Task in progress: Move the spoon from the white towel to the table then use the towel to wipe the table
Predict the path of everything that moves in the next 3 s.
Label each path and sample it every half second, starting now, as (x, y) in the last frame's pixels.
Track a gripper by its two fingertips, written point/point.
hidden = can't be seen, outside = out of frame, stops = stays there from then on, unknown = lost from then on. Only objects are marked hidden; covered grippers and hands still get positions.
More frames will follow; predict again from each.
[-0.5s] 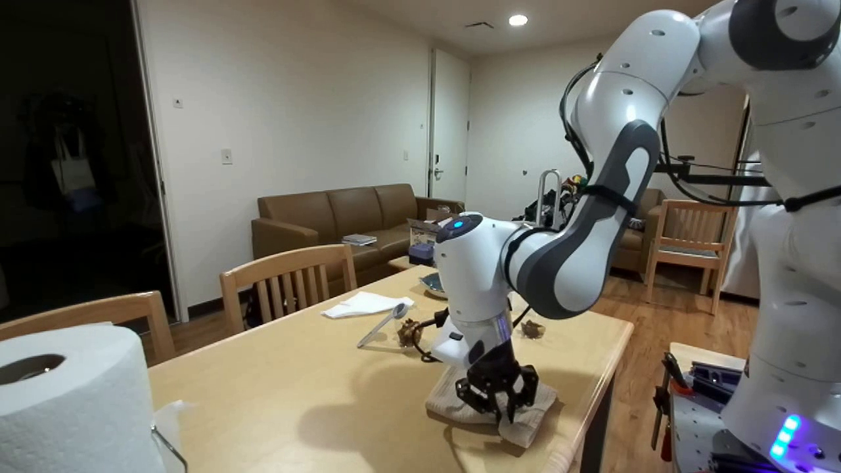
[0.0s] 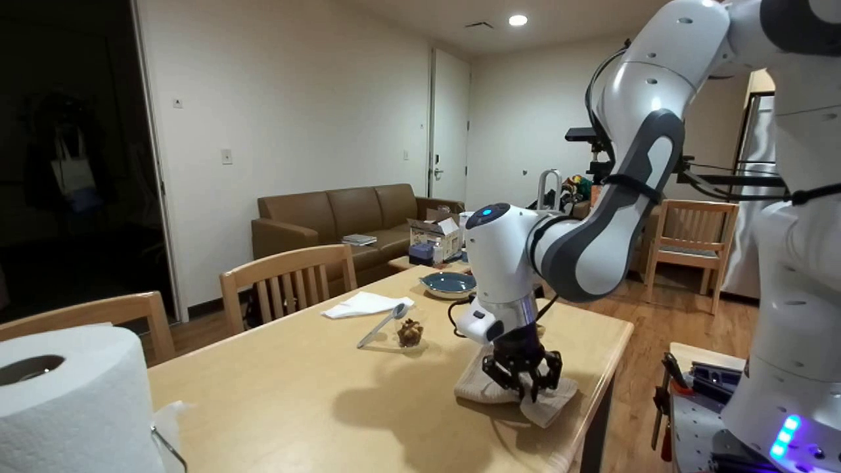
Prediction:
white towel: (516, 385) (514, 368) (510, 351) (508, 352) (519, 385) (522, 391) (524, 396)
gripper: (526, 404)/(533, 403) (506, 388)/(514, 389) (493, 363)/(500, 365) (493, 367)/(499, 368) (513, 405)/(520, 405) (517, 419)/(524, 417) (479, 401)/(505, 398)

